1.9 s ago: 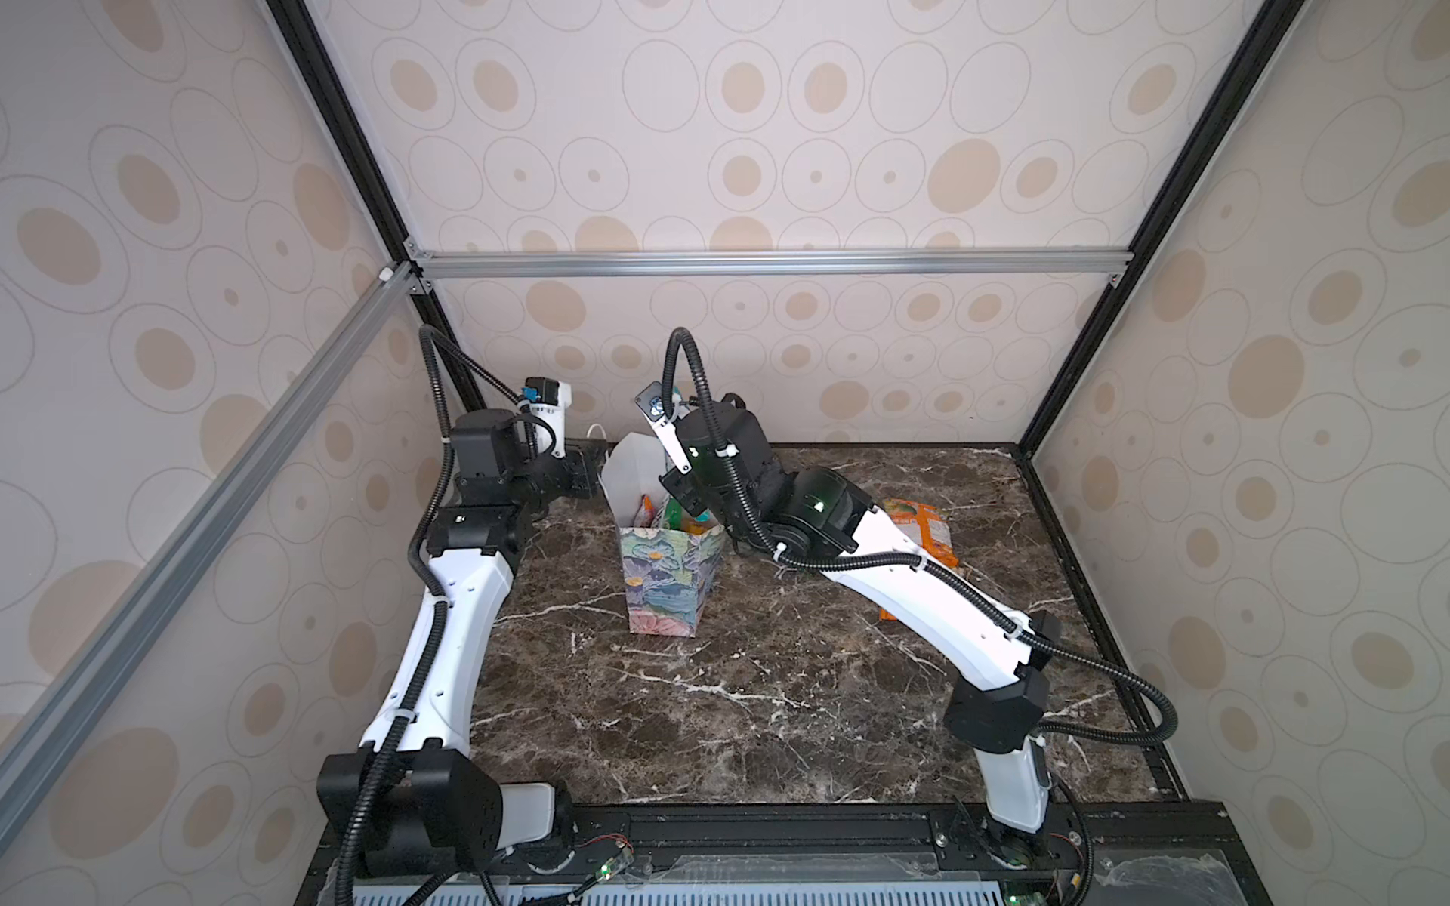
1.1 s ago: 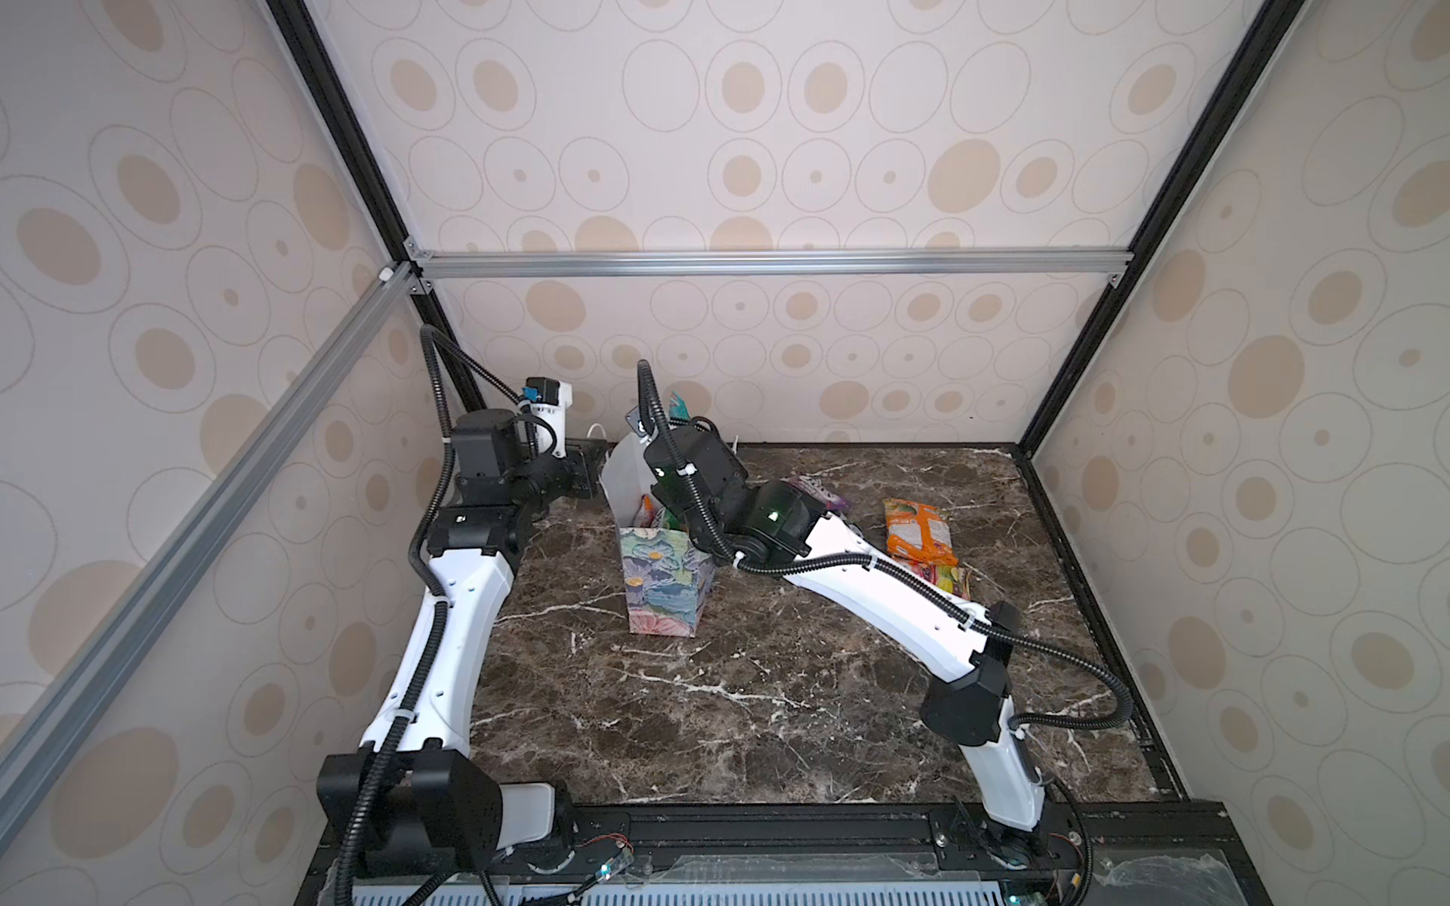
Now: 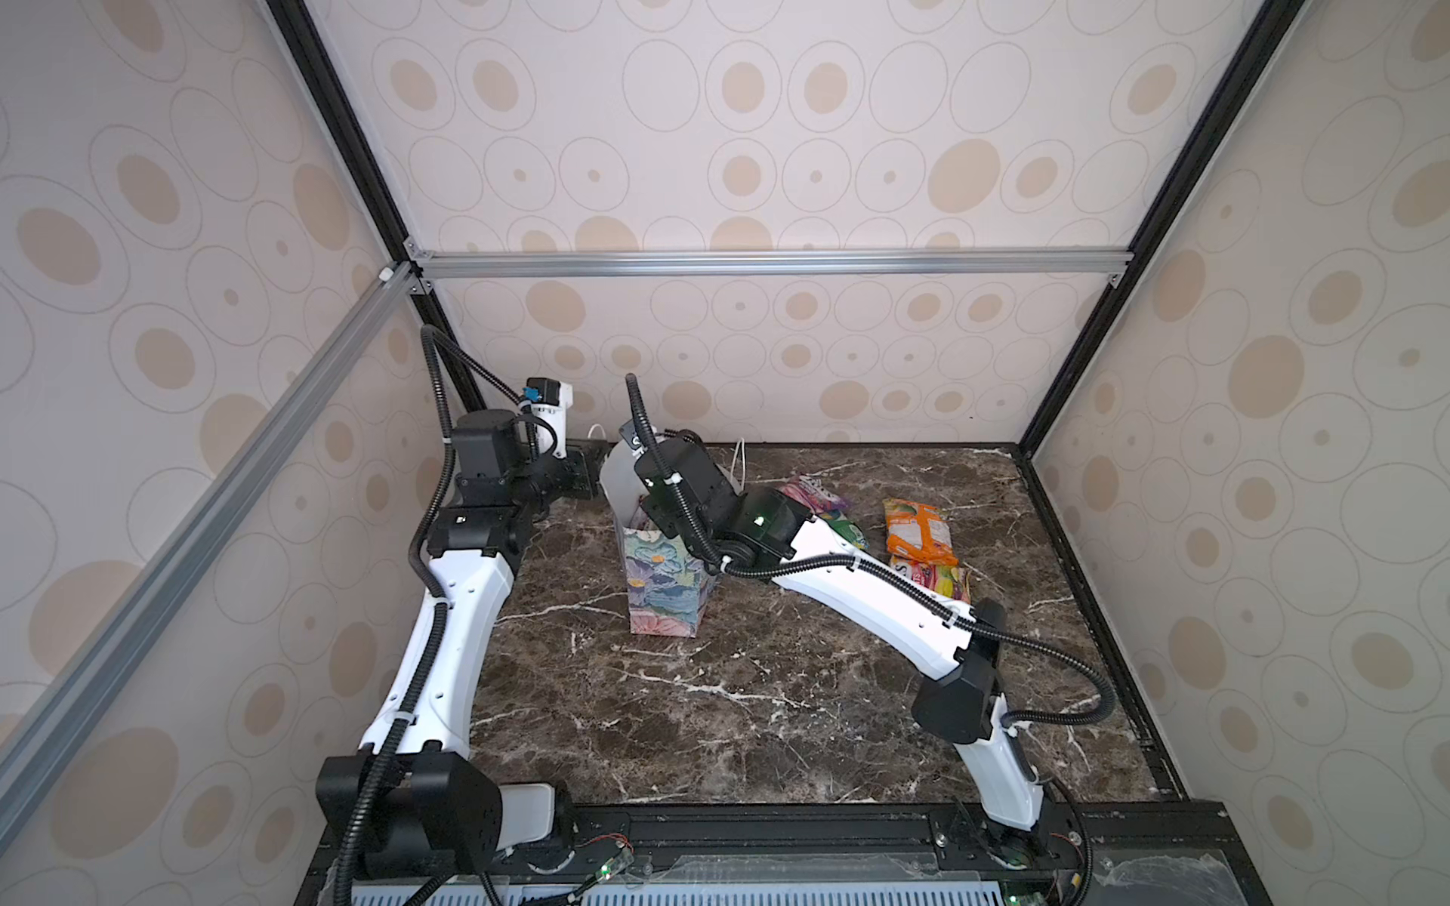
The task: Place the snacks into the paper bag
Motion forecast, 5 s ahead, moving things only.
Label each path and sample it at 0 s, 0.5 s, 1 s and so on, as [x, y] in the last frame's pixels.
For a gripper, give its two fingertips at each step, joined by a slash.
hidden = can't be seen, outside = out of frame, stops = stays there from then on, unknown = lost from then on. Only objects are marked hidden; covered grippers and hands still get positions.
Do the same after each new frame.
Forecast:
right gripper: [655, 528]/[677, 519] [655, 523]/[677, 514] [701, 524]/[719, 510] [852, 542]/[859, 518] [932, 575]/[936, 550] [946, 589]/[950, 564] [943, 595]/[948, 570] [940, 601]/[944, 578] stops

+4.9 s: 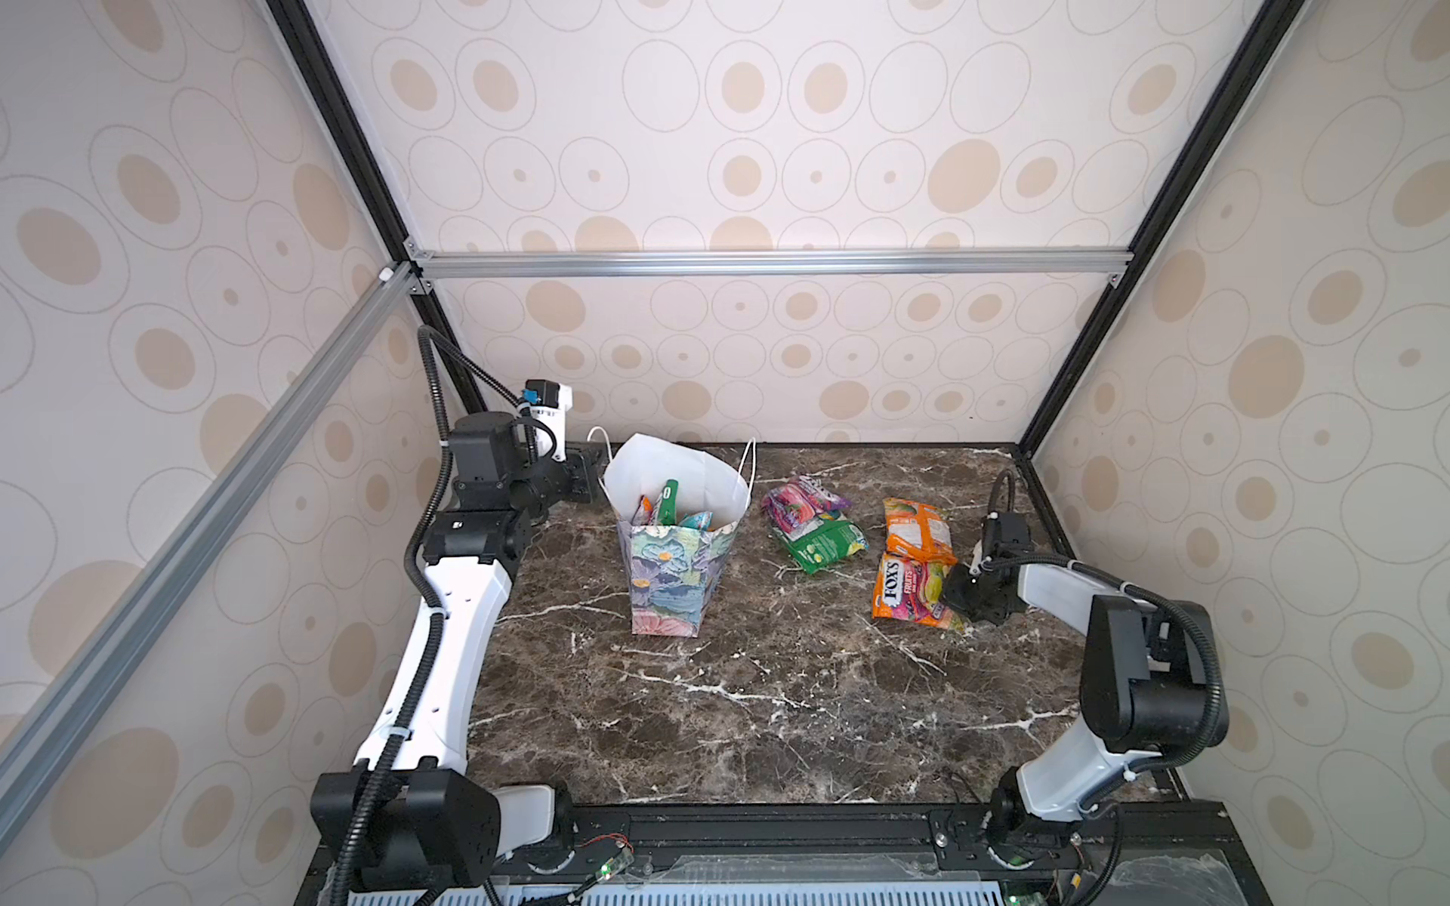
multicoloured Fox's candy packet: [918, 591] [918, 591] [923, 586] [929, 586] [933, 579] [932, 549] [923, 511] [894, 472] [859, 435] [809, 392] [777, 370]
right gripper: [938, 596]/[940, 587] [940, 593]/[942, 587] [947, 583]/[949, 576] [949, 575]/[951, 569] [948, 566]/[950, 559] [944, 540]/[946, 533] [932, 504]/[935, 498] [904, 459]/[906, 452] [867, 416]/[869, 410] [817, 373]/[819, 366] [783, 350]/[785, 344]

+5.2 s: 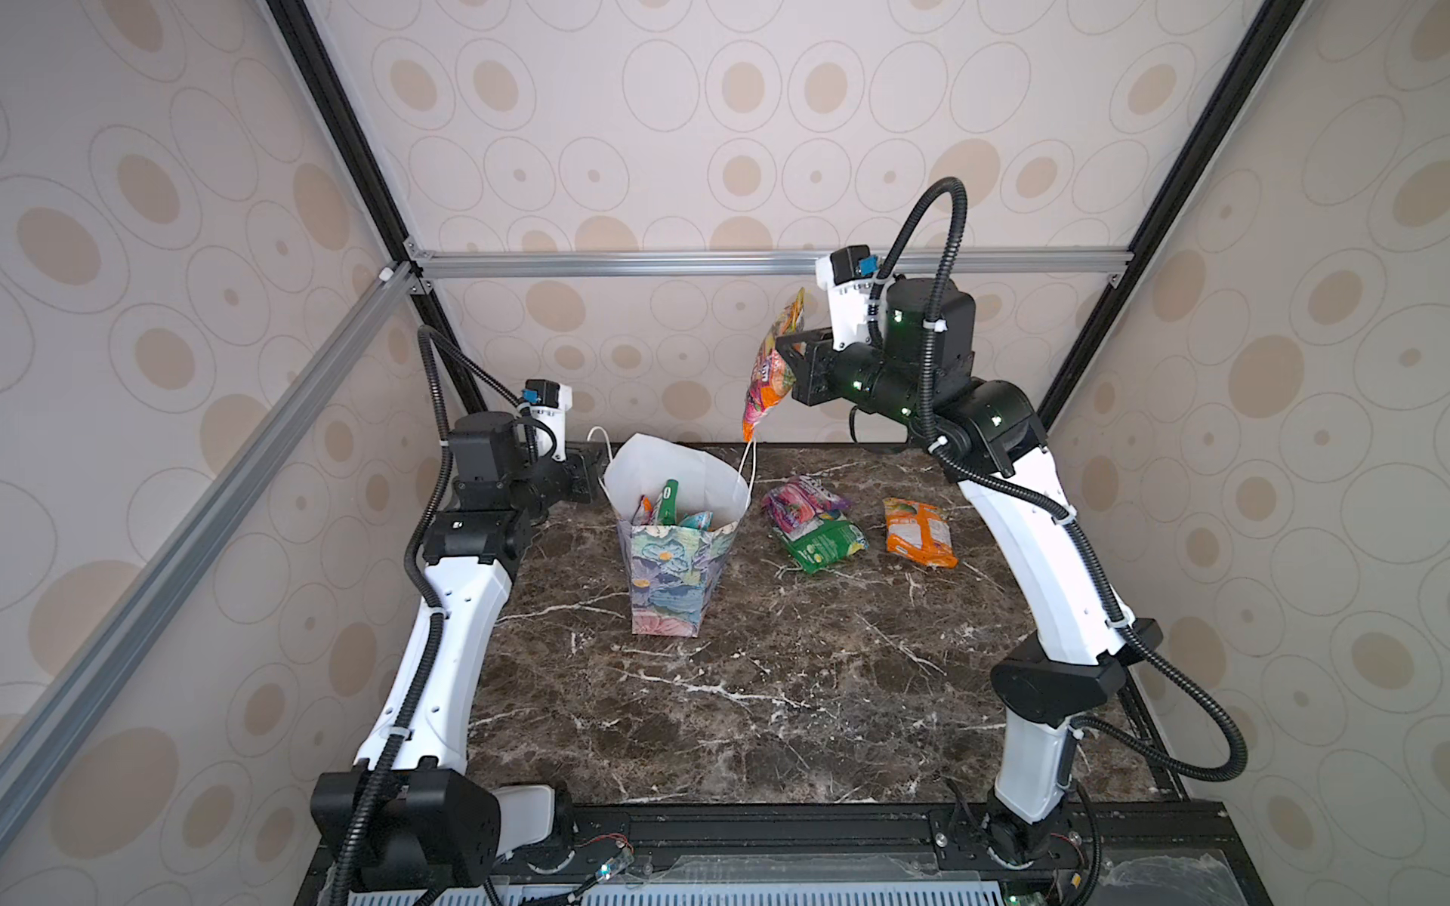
multicoloured Fox's candy packet: [770, 367] [725, 406] [685, 443] [659, 469] [646, 482] [648, 503] stops
right gripper: [775, 347]/[777, 340] [726, 384]/[729, 377] [684, 421]/[688, 414] [655, 450]/[660, 443] [640, 465]/[645, 458] [650, 500]/[657, 490] [671, 485]/[682, 469] [696, 474]/[707, 458] [773, 504]/[783, 487] [864, 551]/[872, 530] [878, 568]/[887, 546]

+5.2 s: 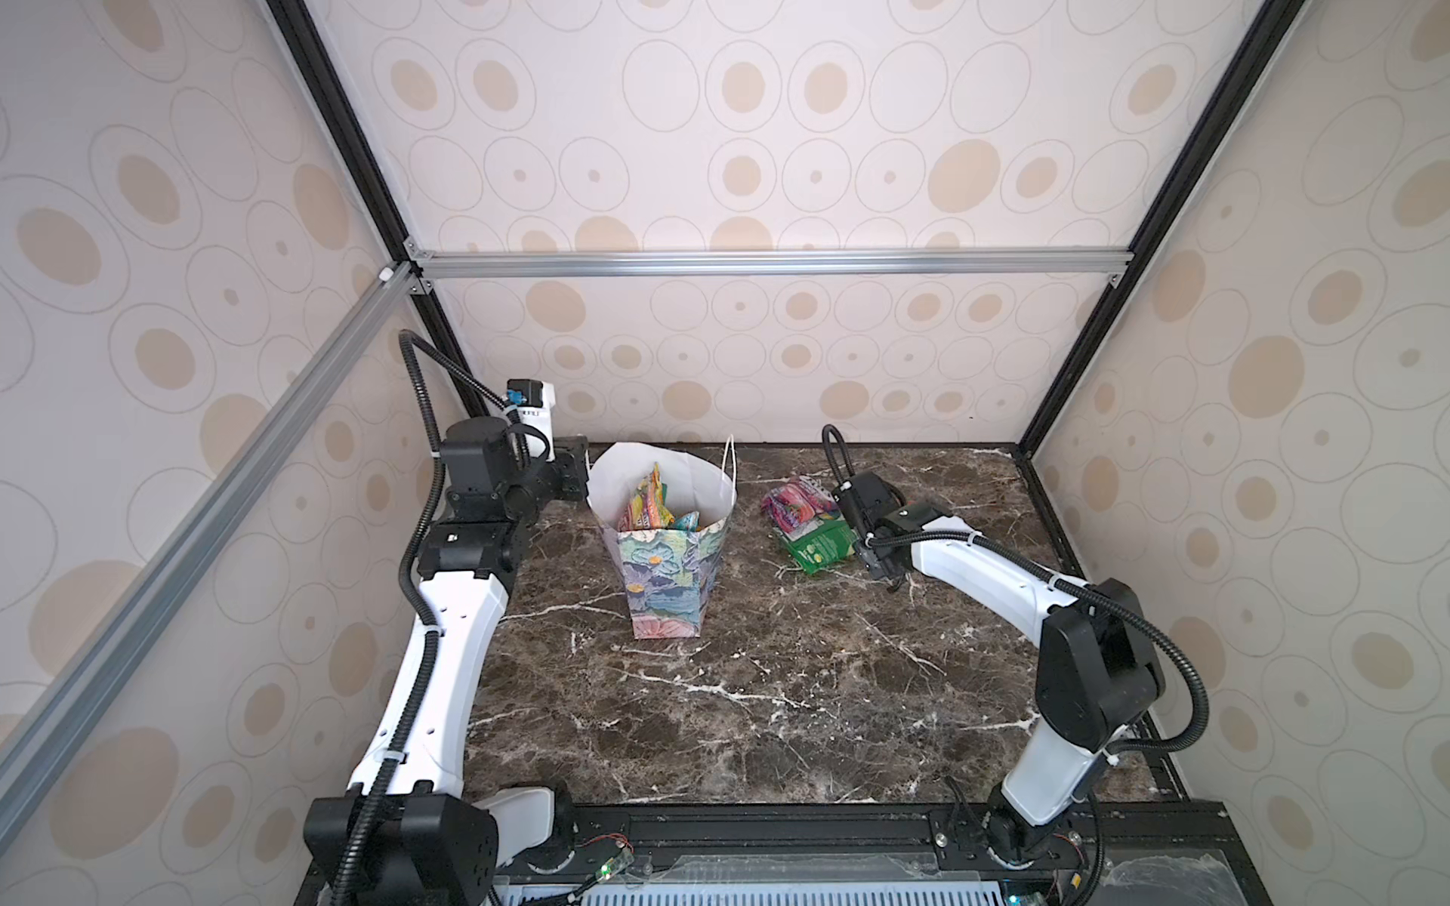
orange Fox's candy packet: hidden hidden hidden hidden [917, 528] [920, 525] [922, 533] [926, 546] [918, 545] [912, 527] [897, 492]
right gripper: [884, 575]/[893, 553] [881, 566]/[897, 546] [883, 560]/[900, 542] [885, 554]/[902, 537] [889, 548]/[903, 535] [895, 544]/[902, 537] [900, 544]/[907, 538] [907, 545]/[914, 540] [905, 542]/[912, 538] [900, 523]/[907, 517] [893, 486]/[899, 480]

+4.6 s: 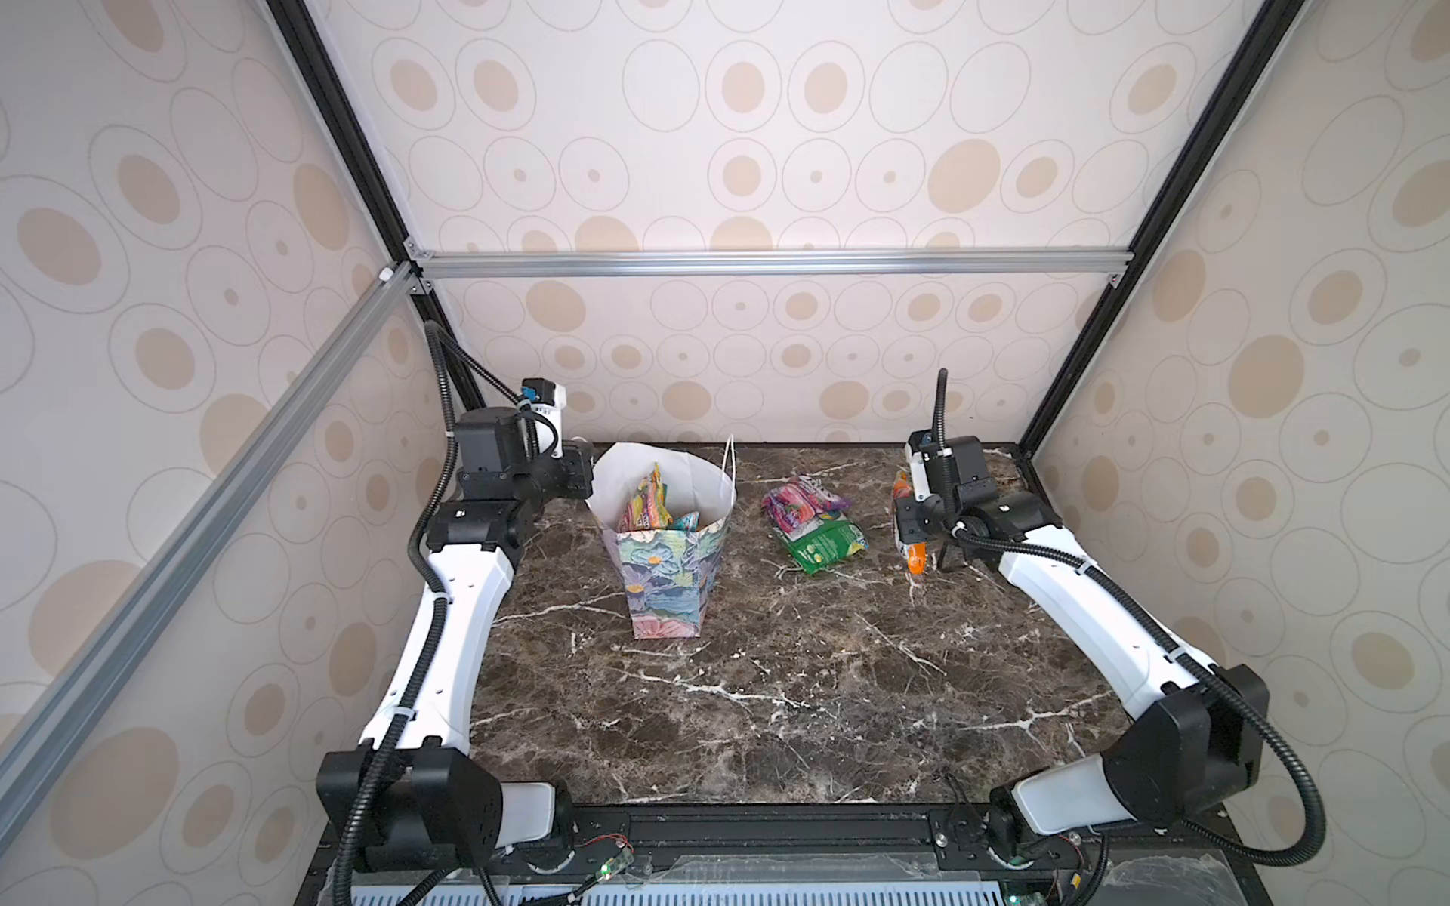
orange Fox's candy packet: [911, 523] [893, 484] [871, 448] [831, 424] [785, 408] [733, 400] [694, 444] [694, 473] [702, 481] stops
right gripper: [899, 519]/[906, 512] [892, 478]/[897, 472] [877, 441]/[882, 434] [835, 414]/[839, 407] [789, 391]/[794, 384] [736, 382]/[740, 375] [694, 422]/[699, 415] [692, 453]/[697, 446] [698, 460]/[703, 453] stops

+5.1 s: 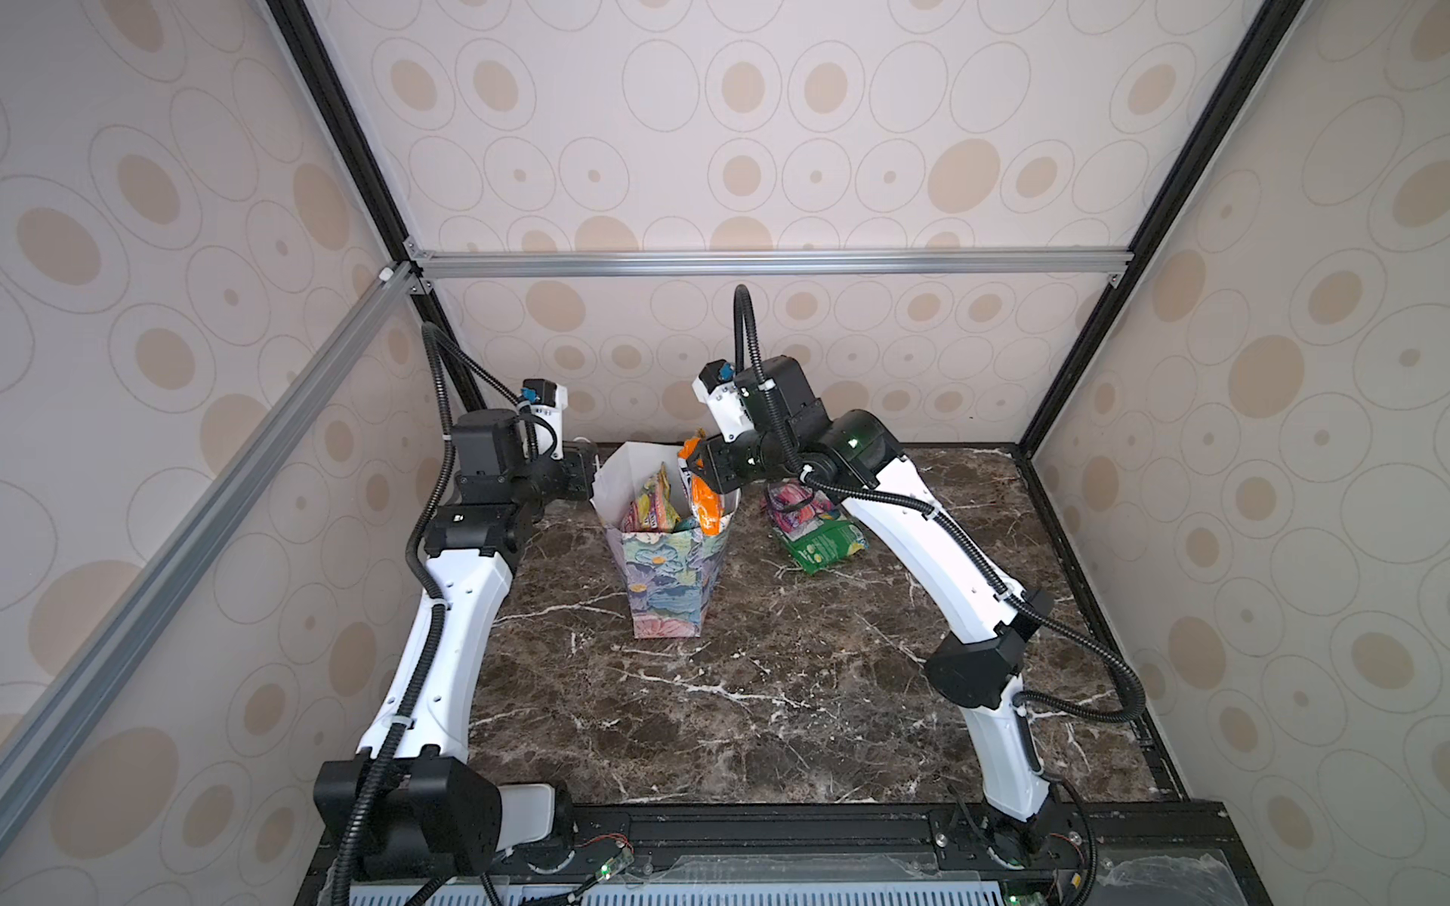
patterned paper bag: [666, 535] [666, 535] [666, 535] [666, 535] [672, 535] [691, 542] stops
multicoloured Fox's candy packet: [650, 503] [650, 505] [650, 505] [650, 505] [654, 509] [677, 513] stops
right gripper: [689, 467]/[700, 453] [691, 471]/[707, 453] [699, 471]/[714, 453] [715, 471]/[729, 453] [715, 464]/[730, 448] [735, 464]/[748, 446] [806, 479]/[817, 461] [884, 503]/[889, 483] [876, 529]/[884, 508] [868, 546]/[877, 524] [826, 561]/[832, 539]

